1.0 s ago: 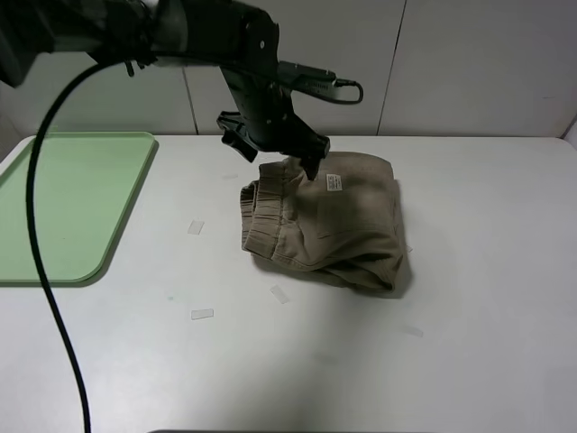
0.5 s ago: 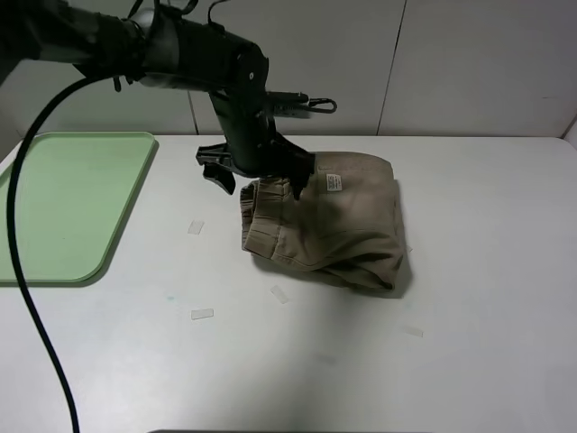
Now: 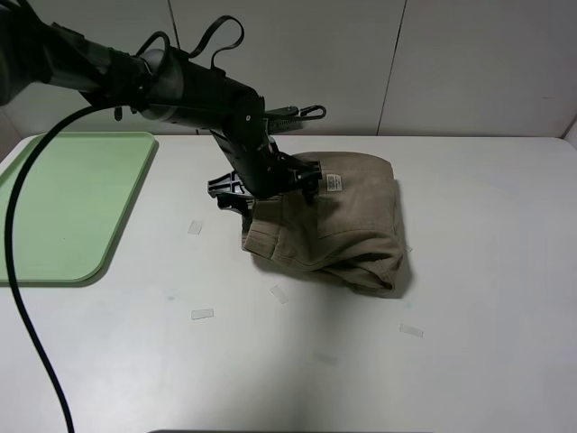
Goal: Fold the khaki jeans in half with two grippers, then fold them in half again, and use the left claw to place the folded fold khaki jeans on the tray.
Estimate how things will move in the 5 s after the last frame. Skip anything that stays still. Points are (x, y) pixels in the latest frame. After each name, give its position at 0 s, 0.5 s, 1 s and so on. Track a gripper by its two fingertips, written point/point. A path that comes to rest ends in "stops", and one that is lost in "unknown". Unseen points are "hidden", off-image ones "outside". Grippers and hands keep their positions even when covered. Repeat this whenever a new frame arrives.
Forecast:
folded khaki jeans: (325, 219) (326, 225) (325, 229) (325, 229) (329, 228) (353, 226) (364, 226) (317, 226) (250, 226) (187, 216) (124, 206)
left gripper: (247, 219)/(311, 204) (245, 243)/(311, 227) (231, 248)/(300, 236) (233, 250)/(301, 239) (240, 246)/(307, 232) (278, 230)/(322, 217) (301, 226)/(322, 219) (261, 212)/(274, 211) (197, 194)/(207, 198) (137, 185)/(146, 188) (73, 183)/(83, 186)

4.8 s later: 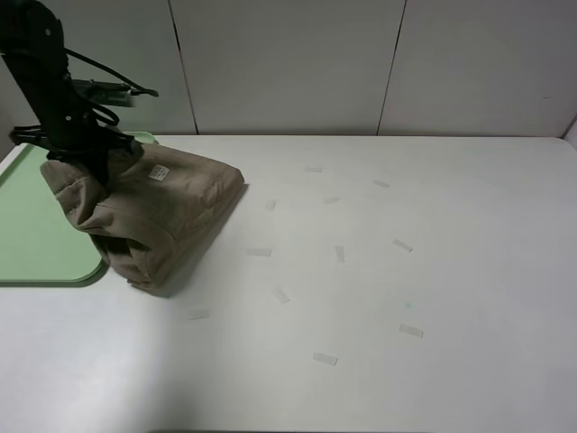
folded khaki jeans: (144, 209) (84, 199) (67, 201) (65, 197) (68, 192) stops
left gripper: (95, 182)/(105, 185) (28, 185)/(38, 187) (7, 194)/(15, 196) (0, 188)/(26, 189) (0, 179)/(45, 179) outside outside outside outside outside outside

